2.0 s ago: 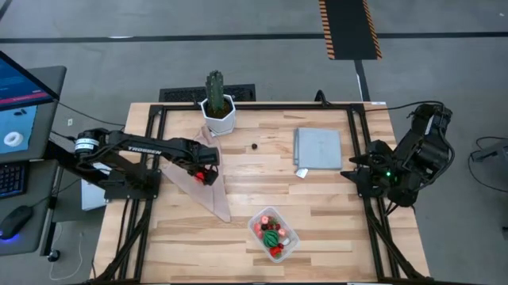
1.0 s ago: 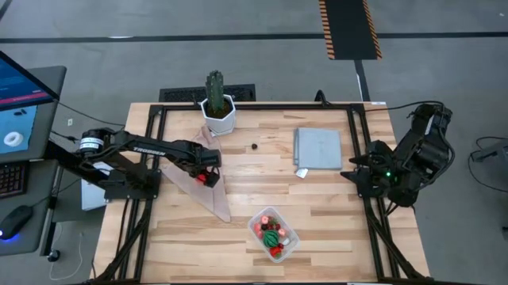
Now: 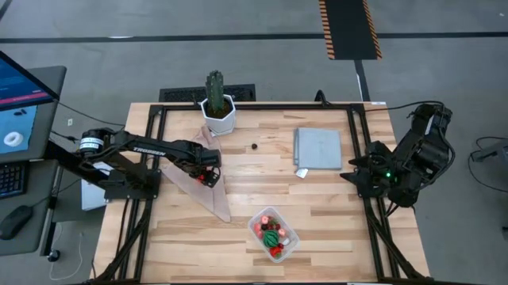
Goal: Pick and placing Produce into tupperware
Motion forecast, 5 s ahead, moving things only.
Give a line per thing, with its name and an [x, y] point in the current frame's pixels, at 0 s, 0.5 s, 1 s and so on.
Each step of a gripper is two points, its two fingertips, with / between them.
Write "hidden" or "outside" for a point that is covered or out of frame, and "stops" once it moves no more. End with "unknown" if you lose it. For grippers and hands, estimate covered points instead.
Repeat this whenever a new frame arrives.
red toy pepper: [202, 177] [202, 177] [214, 174] [232, 189] [249, 203] [263, 216] [261, 223] [260, 227] stops
robot's left gripper: [196, 172]/[206, 179] [197, 173]/[207, 180] [215, 173]/[225, 180] [245, 194]/[250, 202] [255, 214]/[259, 223] [263, 215]/[265, 225] [265, 216]/[266, 230] [246, 182]/[250, 199] [201, 156]/[213, 170] [188, 165]/[199, 178] [196, 176]/[207, 188]

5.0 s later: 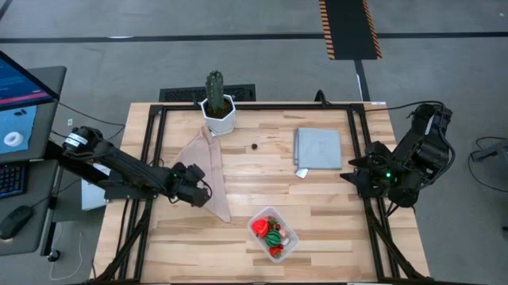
robot's left gripper: [196, 176]/[207, 188] [202, 177]/[212, 188] [201, 178]/[211, 189] [201, 179]/[209, 187] [203, 180]/[209, 186] [204, 180]/[209, 185] [205, 180]/[208, 182] [212, 181]/[213, 182] [232, 190]/[232, 192] [247, 203]/[247, 204] [268, 228]/[268, 230]

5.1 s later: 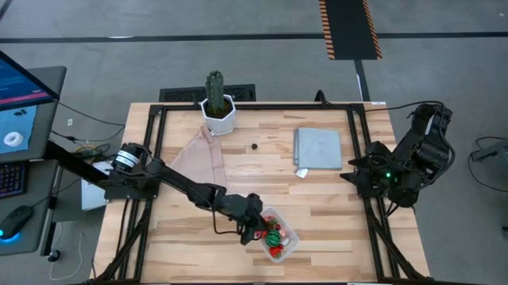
robot's left gripper: [269, 226]/[269, 230] [271, 214]/[270, 225] [240, 189]/[240, 201] [211, 189]/[208, 201] [201, 180]/[199, 191] [199, 178]/[196, 189] [202, 179]/[200, 189] stops
robot's right gripper: [340, 175]/[349, 163] [340, 175]/[349, 163] [340, 175]/[349, 162] [337, 161]/[345, 147] [330, 141]/[344, 129] [308, 132]/[328, 124] [263, 147]/[270, 133] [264, 140]/[271, 129] [256, 146]/[262, 135] [254, 152]/[258, 140] [254, 150]/[258, 138]

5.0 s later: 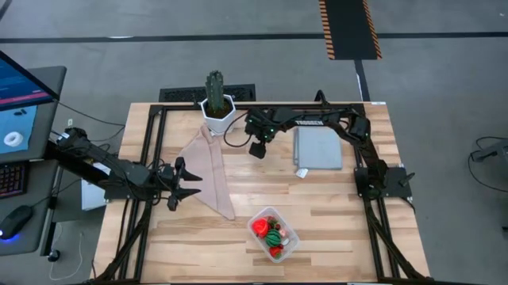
robot's left gripper: [203, 180]/[201, 190] [203, 180]/[201, 190] [203, 180]/[201, 190] [203, 181]/[201, 191] [203, 181]/[201, 191] [203, 181]/[201, 191] [203, 181]/[201, 191] [203, 181]/[202, 191] [203, 181]/[202, 190] [202, 172]/[202, 181] [204, 153]/[207, 160]
robot's right gripper: [254, 150]/[258, 138] [252, 149]/[257, 138] [252, 149]/[257, 138] [252, 148]/[257, 137] [253, 148]/[258, 137] [254, 148]/[258, 138] [256, 145]/[257, 143] [246, 160]/[247, 157] [225, 155]/[226, 151] [257, 160]/[257, 155] [315, 189]/[314, 183]

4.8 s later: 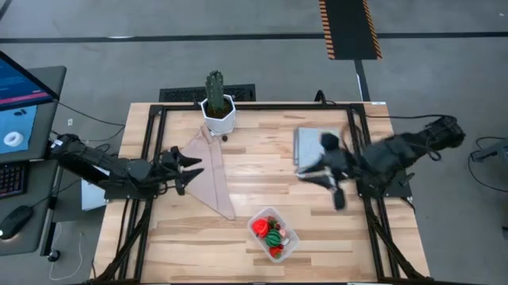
small dark berry: [225, 138] [225, 138] [225, 138] [225, 138] hidden hidden hidden hidden [234, 151] [239, 164] [238, 165]
pink cloth: [201, 173] [201, 173] [201, 173] [201, 173] [201, 173] [202, 173] [202, 173] [204, 175] [207, 181] [208, 188] [206, 189]
robot's left gripper: [202, 161]/[204, 169] [209, 145]/[215, 151] [224, 141]/[231, 146] [215, 138]/[223, 143] [213, 136]/[220, 141] [216, 141]/[223, 145] [218, 140]/[225, 145] [222, 142]/[223, 142] [234, 153]/[234, 153] [231, 169]/[231, 169] [224, 166]/[227, 171]
robot's right gripper: [298, 178]/[298, 172] [329, 195]/[327, 190] [341, 205]/[339, 200] [345, 217]/[342, 212] [344, 220]/[342, 215] [344, 220]/[342, 215] [344, 220]/[341, 215] [342, 223]/[339, 217] stops

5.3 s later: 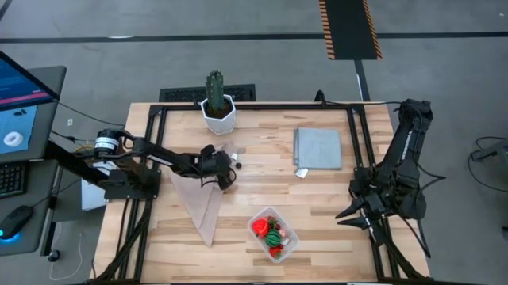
small dark berry: [238, 165] [238, 165] [238, 165] [238, 165] [240, 165] [249, 189] [260, 214] hidden hidden [268, 215] [268, 215]
robot's left gripper: [221, 165]/[225, 173] [225, 161]/[228, 170] [231, 161]/[234, 171] [234, 162]/[236, 171] [235, 165]/[236, 167] [249, 173]/[249, 173] [264, 213]/[264, 213] [271, 222]/[270, 226] [261, 210]/[258, 219] [222, 181]/[220, 190] [198, 174]/[197, 182]
robot's right gripper: [338, 223]/[336, 218] [338, 223]/[336, 218] [338, 223]/[335, 218] [338, 223]/[335, 218] [338, 223]/[335, 218] [338, 223]/[335, 218] [337, 223]/[335, 218] [334, 220]/[332, 214] [337, 220]/[335, 214] [328, 200]/[326, 195] [328, 176]/[327, 171]

